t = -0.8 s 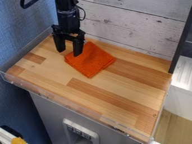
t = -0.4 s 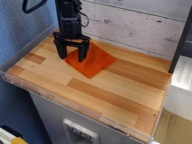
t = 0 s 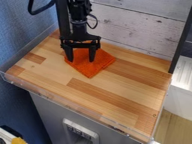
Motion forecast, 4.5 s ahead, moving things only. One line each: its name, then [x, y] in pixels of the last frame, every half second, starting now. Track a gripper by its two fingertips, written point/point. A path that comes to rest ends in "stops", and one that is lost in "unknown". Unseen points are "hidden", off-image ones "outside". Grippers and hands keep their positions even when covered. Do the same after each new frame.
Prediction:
orange folded cloth: [90, 60] [90, 60] [90, 60] [91, 60] [88, 64] [80, 67] [76, 69] [73, 71] [71, 72] [71, 73]
black robot gripper: [71, 62]/[92, 62] [79, 62]/[93, 61] [87, 62]/[94, 61] [92, 64]/[95, 63] [87, 69]/[90, 69] [76, 72]/[79, 72] [70, 73]/[73, 73] [66, 74]/[68, 74] [64, 72]/[71, 75] [65, 63]/[82, 69]

